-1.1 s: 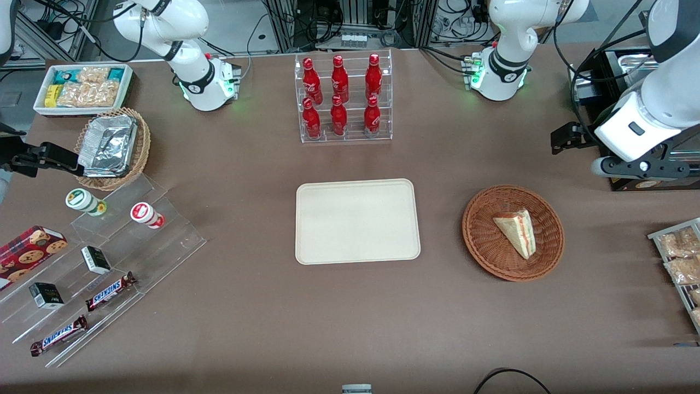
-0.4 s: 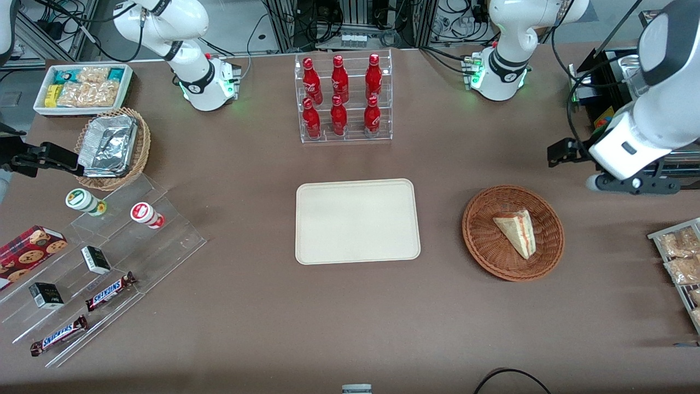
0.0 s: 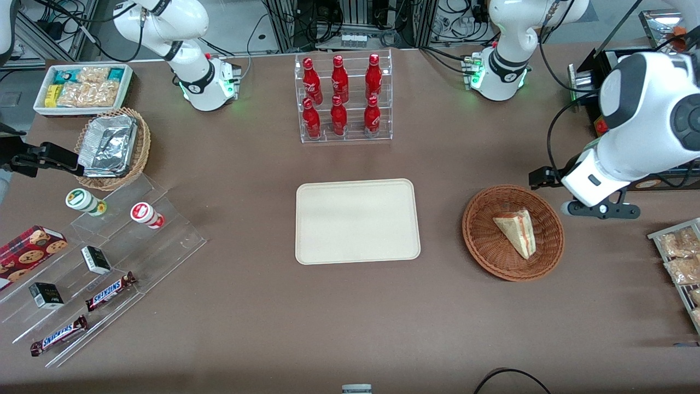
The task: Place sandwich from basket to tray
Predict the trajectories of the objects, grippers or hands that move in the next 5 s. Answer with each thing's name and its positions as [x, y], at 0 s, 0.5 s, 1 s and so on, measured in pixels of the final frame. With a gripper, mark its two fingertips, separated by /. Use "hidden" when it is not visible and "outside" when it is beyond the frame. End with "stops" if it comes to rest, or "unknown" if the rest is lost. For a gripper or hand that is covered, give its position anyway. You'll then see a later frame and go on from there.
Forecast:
triangular sandwich: [517, 232] [517, 232] [517, 232] [517, 232] [518, 232] [521, 233] [524, 234] [522, 236] [470, 232] [414, 228] [369, 224]
gripper: [534, 187]/[572, 189] [526, 202]/[561, 203] [521, 212]/[552, 205] [518, 225]/[539, 207] [510, 227]/[530, 209] [509, 227]/[525, 213] [516, 226]/[521, 221] [523, 226]/[526, 223] [466, 218]/[470, 216] [402, 214]/[407, 212] [359, 209]/[364, 207]

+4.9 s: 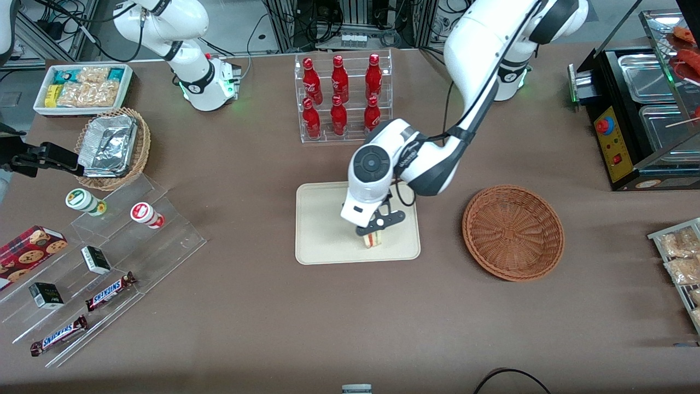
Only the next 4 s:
triangular sandwich: [371, 224] [364, 222] [355, 220] stops
gripper: [364, 209]/[368, 208] [357, 207]/[361, 205] [350, 208]/[355, 205] [341, 215]/[365, 205] [351, 211]/[383, 201] [404, 218]/[440, 212] [470, 213]/[509, 210] [523, 190]/[563, 190] [564, 157]/[607, 162]

